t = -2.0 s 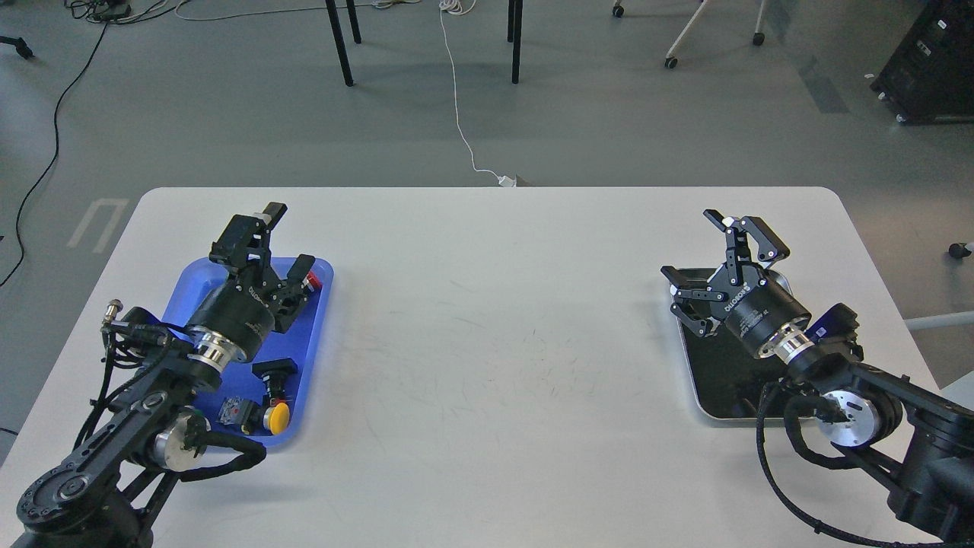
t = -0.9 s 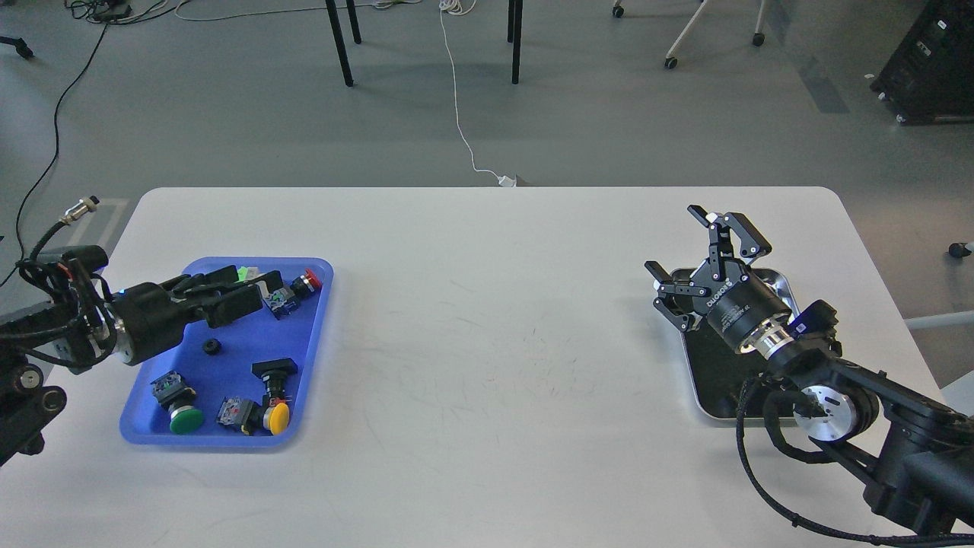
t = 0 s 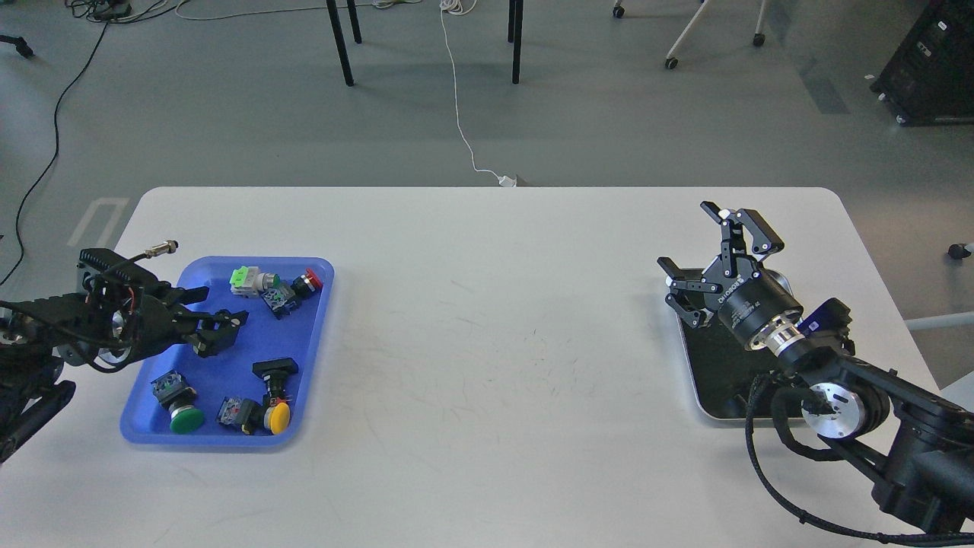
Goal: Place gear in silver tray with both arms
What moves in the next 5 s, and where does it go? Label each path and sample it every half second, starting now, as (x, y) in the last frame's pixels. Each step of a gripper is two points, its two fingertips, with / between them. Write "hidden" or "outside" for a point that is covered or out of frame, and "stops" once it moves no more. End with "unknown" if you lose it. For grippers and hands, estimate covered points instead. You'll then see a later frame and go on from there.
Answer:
small black gear: (224, 317) (224, 317) (224, 317) (222, 314) (249, 241) (362, 277) (473, 331) (516, 350) (536, 361) (531, 368) hidden
robot's left gripper: (246, 316)/(214, 298) (246, 321)/(217, 305) (237, 322)/(230, 318) (226, 309)/(219, 305) (256, 239)/(249, 234) (457, 292)/(453, 285) (554, 364)/(551, 356) (523, 346)/(520, 339) (547, 358)/(544, 350) (545, 390)/(530, 354) (568, 383)/(544, 334)
robot's right gripper: (704, 205)/(663, 256) (710, 208)/(670, 258) (712, 207)/(672, 258) (713, 206)/(672, 257) (713, 200)/(672, 251) (699, 115)/(664, 175) (651, 38)/(626, 108) (642, 53)/(621, 121) (643, 58)/(623, 125) (648, 60)/(628, 127) (653, 59)/(633, 126)

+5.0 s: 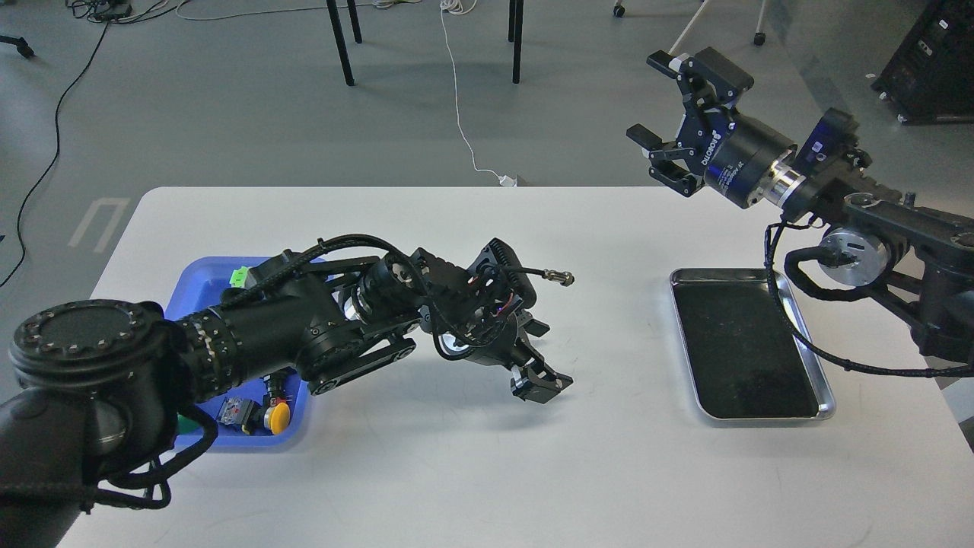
small black gear: hidden (528, 373) (528, 373) (528, 373) (528, 373) (528, 373) (528, 373) (528, 373) (545, 346) (663, 281) (740, 309)
robot's left gripper: (579, 380)/(553, 330) (479, 196)/(457, 225) (267, 130)/(308, 180) (254, 134)/(300, 183) (250, 129)/(297, 178) (247, 130)/(295, 179) (248, 130)/(296, 179) (245, 129)/(294, 178) (244, 129)/(292, 178) (248, 129)/(296, 178) (254, 130)/(301, 179)
robot's right gripper: (660, 58)/(639, 125) (665, 161)/(666, 213) (573, 302)/(611, 290) (527, 385)/(552, 340) (518, 397)/(533, 354) (518, 388)/(531, 353) (518, 393)/(528, 367) (523, 384)/(526, 375) (541, 352)/(544, 345) (686, 269)/(692, 263) (741, 311)/(749, 305)

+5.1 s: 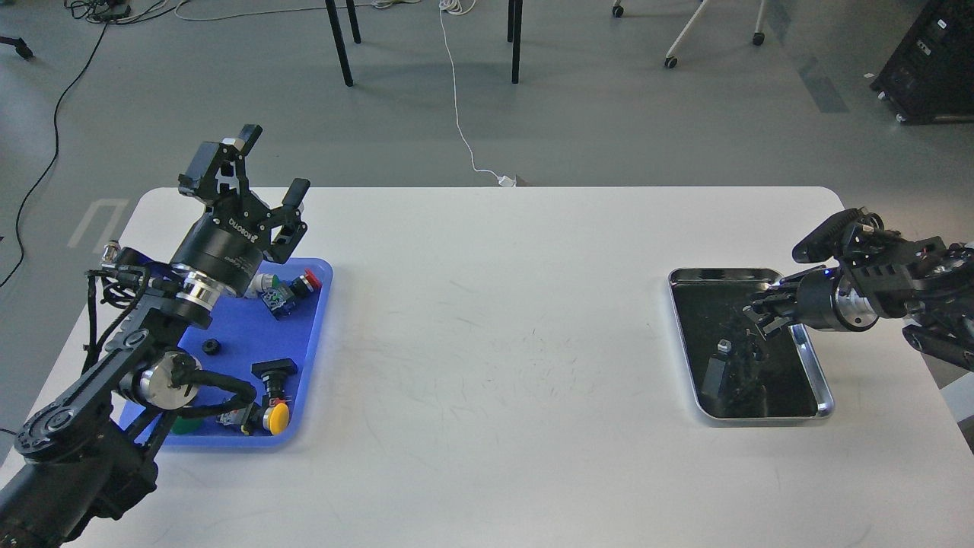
small black gear: (752, 314) (736, 314) (727, 314) (727, 314) hidden hidden (727, 314) stops
small black gear: (212, 346) (212, 346) (212, 346) (212, 346) (212, 346) (212, 346) (212, 346) (214, 339) (265, 288) (387, 283) (505, 356)
robot's left gripper: (254, 130)/(302, 179) (254, 128)/(302, 177) (253, 127)/(302, 177) (264, 136)/(301, 184) (288, 298)/(245, 278) (235, 340)/(197, 313) (237, 355)/(209, 336) (218, 348)/(212, 344) (274, 251)/(268, 247) (422, 309)/(417, 302) (526, 363)/(522, 355)
robot's right gripper: (739, 310)/(747, 304) (724, 312)/(736, 301) (699, 296)/(740, 266) (665, 144)/(676, 185) (674, 169)/(649, 221) (672, 168)/(647, 221) (677, 166)/(652, 218) (676, 168)/(651, 220) (678, 154)/(651, 207) outside/(601, 37) outside/(564, 61)

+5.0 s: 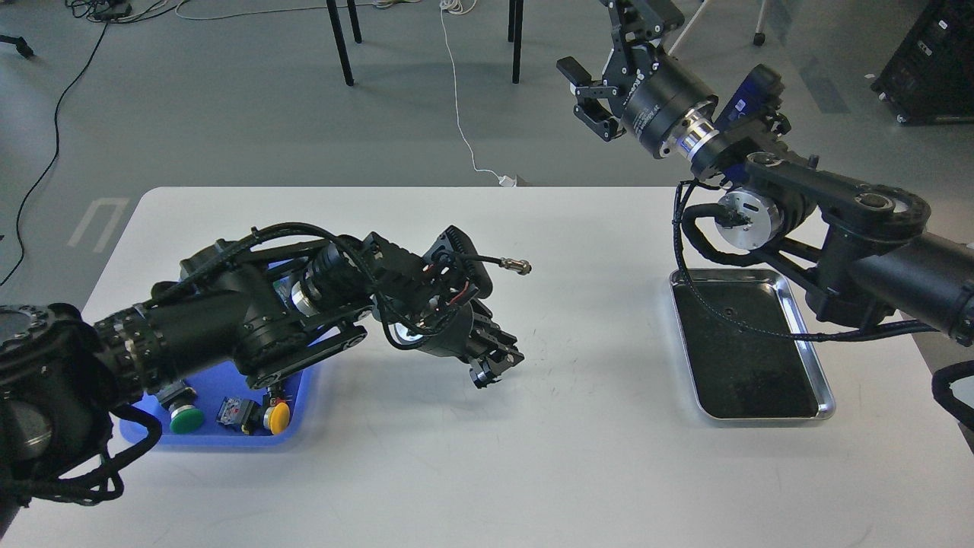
small black gear: (508, 358) (540, 388) stops
robot's left gripper: (528, 364)/(525, 357) (550, 390)/(547, 381) (551, 404)/(535, 360) (557, 355)/(528, 310) (392, 179)/(394, 222) (241, 116)/(288, 169) (233, 114)/(281, 166) (237, 116)/(285, 168) (237, 120)/(285, 172) stops
robot's right gripper: outside/(564, 62) outside/(573, 68) (597, 8)/(574, 80) (659, 12)/(631, 83) (617, 209)/(633, 244) (597, 350)/(630, 321) (553, 391)/(575, 344) (541, 406)/(555, 361) (524, 408)/(534, 373) (537, 402)/(542, 381) (539, 396)/(542, 385)

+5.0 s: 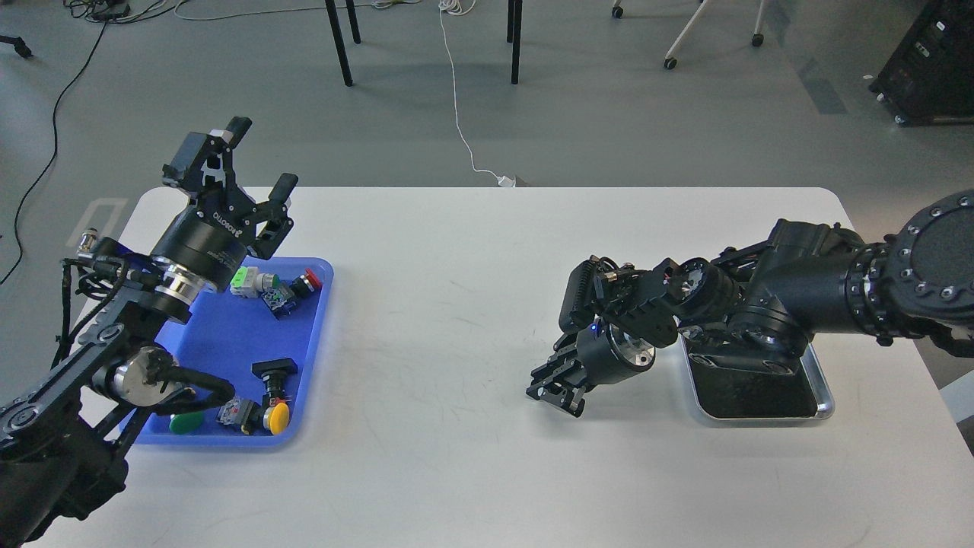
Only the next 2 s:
small black gear: (539, 384) (606, 320) (735, 344) (754, 360) (756, 362)
robot's left gripper: (243, 122)/(290, 174) (245, 120)/(292, 172) (254, 122)/(300, 174) (272, 130)/(316, 182) (271, 130)/(314, 183)
robot's right gripper: (539, 396)/(542, 384) (615, 327)/(620, 316) (737, 353)/(744, 344) (751, 370)/(763, 352) (718, 337)/(751, 297)

